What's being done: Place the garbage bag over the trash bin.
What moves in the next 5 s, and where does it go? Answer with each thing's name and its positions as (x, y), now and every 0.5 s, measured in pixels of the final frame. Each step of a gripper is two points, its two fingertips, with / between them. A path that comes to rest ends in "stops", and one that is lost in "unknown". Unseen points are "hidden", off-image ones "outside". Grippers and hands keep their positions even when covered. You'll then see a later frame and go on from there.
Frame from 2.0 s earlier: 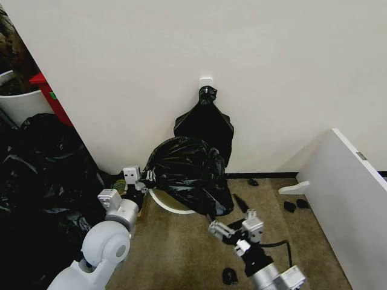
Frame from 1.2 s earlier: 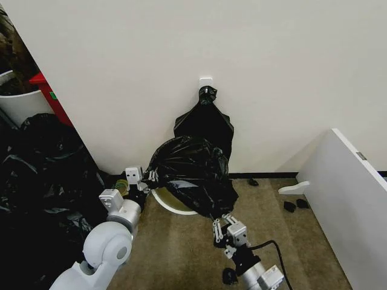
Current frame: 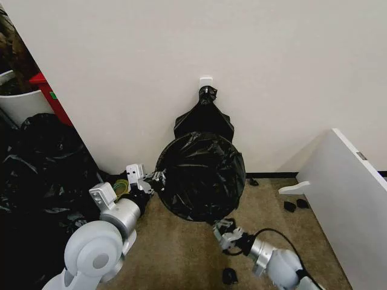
black garbage bag: (200, 177) (194, 176) (192, 177) (194, 179) (196, 181) (199, 185) (200, 187) (199, 186) (198, 184) (200, 185) (202, 186)
round trash bin: (200, 178) (194, 177) (192, 179) (194, 180) (196, 182) (198, 186) (199, 188) (198, 186) stops
robot's left gripper: (164, 165)/(165, 165) (154, 159)/(155, 159) (158, 166)/(159, 166) (158, 168)/(159, 167) (167, 168)/(167, 168) (165, 170)/(166, 170) (167, 173)/(168, 173) (162, 170)/(162, 170) (163, 167)/(163, 167) (166, 167)/(167, 167) (171, 167)/(171, 167)
robot's right gripper: (203, 215)/(203, 215) (219, 216)/(215, 224) (241, 177)/(231, 186) (214, 173)/(214, 173) (200, 176)/(200, 176) (198, 169)/(198, 169) (196, 162)/(196, 162) (188, 180)/(188, 180) (202, 182)/(202, 182) (186, 189)/(186, 189) (196, 176)/(196, 176)

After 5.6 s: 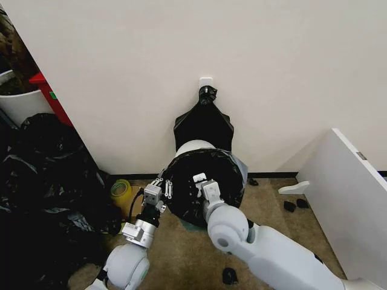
black garbage bag: (204, 188) (206, 187) (206, 192) (201, 190) (197, 189) (198, 190) (200, 190) (199, 189) (199, 191) (199, 189) (193, 184)
round trash bin: (201, 184) (203, 184) (204, 184) (200, 184) (197, 184) (198, 185) (201, 186) (201, 186) (201, 187) (201, 186) (194, 180)
robot's left gripper: (172, 167)/(172, 167) (173, 167)/(174, 167) (171, 166)/(171, 166) (162, 166)/(162, 166) (163, 167)/(164, 167) (165, 168)/(165, 168) (166, 168)/(166, 168) (167, 169)/(167, 169) (166, 169)/(167, 169) (166, 169)/(167, 169) (159, 167)/(160, 167)
robot's right gripper: (194, 185)/(194, 185) (195, 188)/(195, 188) (195, 171)/(195, 171) (189, 171)/(189, 171) (207, 158)/(206, 158) (210, 160)/(210, 160) (213, 155)/(213, 155) (194, 162)/(194, 162) (208, 159)/(208, 159) (189, 171)/(188, 171) (172, 164)/(170, 165)

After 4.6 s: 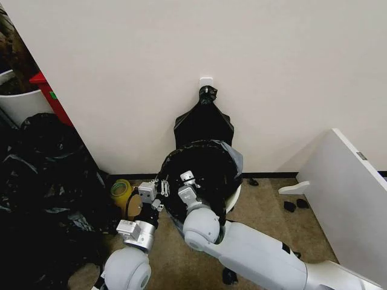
black garbage bag: (199, 188) (191, 183) (179, 177) (168, 172) (168, 172) (172, 175) (174, 175) (174, 172) (174, 170) (175, 172) (177, 175)
round trash bin: (201, 185) (192, 178) (180, 173) (170, 169) (169, 169) (173, 171) (174, 172) (174, 170) (173, 167) (173, 169) (175, 172)
robot's left gripper: (166, 168)/(167, 168) (158, 167)/(158, 167) (150, 170)/(150, 170) (138, 168)/(139, 168) (138, 167)/(138, 167) (141, 169)/(141, 169) (143, 170)/(143, 169) (143, 169)/(143, 169) (139, 166)/(139, 166) (139, 167)/(140, 167) (141, 169)/(141, 169)
robot's right gripper: (193, 172)/(193, 172) (167, 171)/(163, 174) (212, 161)/(191, 173) (222, 180)/(196, 194) (219, 182)/(201, 191) (211, 194)/(200, 200) (208, 195)/(208, 195) (210, 186)/(210, 186) (215, 192)/(215, 192) (229, 175)/(217, 179) (238, 178)/(212, 186)

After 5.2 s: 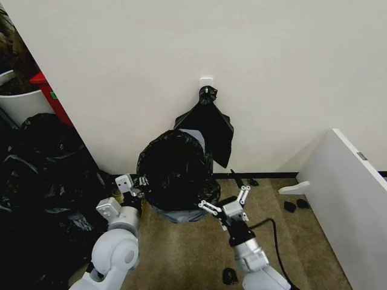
black garbage bag: (178, 176) (179, 175) (180, 174) (181, 174) (180, 173) (182, 172) (179, 167) (174, 162) stops
round trash bin: (176, 173) (177, 172) (179, 171) (180, 171) (179, 170) (181, 169) (178, 164) (174, 159) stops
robot's left gripper: (144, 170)/(144, 170) (146, 169)/(146, 169) (146, 169)/(146, 169) (145, 169)/(145, 168) (143, 168)/(144, 168) (144, 167)/(145, 167) (143, 162)/(144, 161) (138, 156)/(139, 156) (138, 157)/(138, 157) (137, 157)/(138, 157) (135, 157)/(135, 157)
robot's right gripper: (228, 171)/(199, 182) (231, 169)/(206, 178) (234, 161)/(208, 170) (248, 150)/(218, 156) (253, 149)/(225, 154) (252, 146)/(226, 151) (242, 157)/(219, 161) (255, 162)/(230, 167) (240, 173)/(212, 178) (230, 188)/(202, 198) (217, 188)/(191, 205)

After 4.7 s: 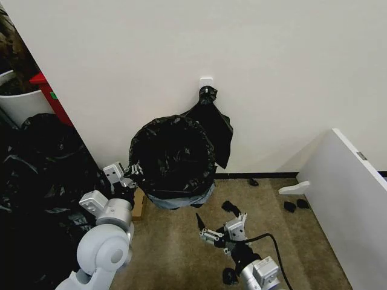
black garbage bag: (172, 162) (171, 161) (171, 160) (174, 159) (176, 157) (176, 160) (186, 174) (199, 191) (203, 196) (192, 182) (190, 200)
round trash bin: (172, 159) (171, 159) (171, 159) (173, 158) (176, 158) (175, 160) (186, 173) (199, 188) (203, 194) (192, 182) (190, 201)
robot's left gripper: (137, 157)/(138, 157) (134, 157)/(134, 157) (136, 158)/(136, 157) (137, 157)/(137, 157) (140, 158)/(140, 158) (138, 160)/(139, 159) (150, 161)/(151, 161) (167, 168)/(167, 168) (171, 170)/(172, 171) (160, 165)/(160, 165) (159, 195)/(160, 195)
robot's right gripper: (225, 202)/(198, 213) (207, 196)/(182, 221) (220, 181)/(193, 188) (221, 190)/(196, 199) (221, 176)/(199, 190) (243, 173)/(220, 188) (286, 130)/(263, 137) (257, 144)/(238, 164) (251, 145)/(231, 163) (269, 136)/(247, 143) (233, 147)/(207, 171)

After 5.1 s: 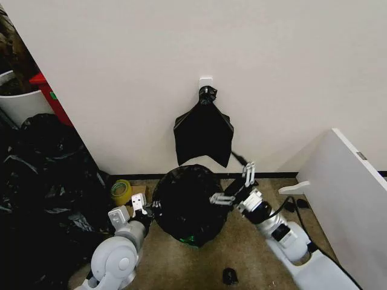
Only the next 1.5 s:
black garbage bag: (190, 205) (187, 214) (185, 224) (185, 224)
round trash bin: (190, 207) (187, 216) (185, 226) (185, 226)
robot's left gripper: (160, 198)/(160, 198) (155, 217)/(161, 214) (123, 179)/(146, 174) (111, 154)/(142, 151)
robot's right gripper: (229, 152)/(203, 176) (218, 163)/(194, 188) (240, 152)/(212, 166) (285, 149)/(255, 150)

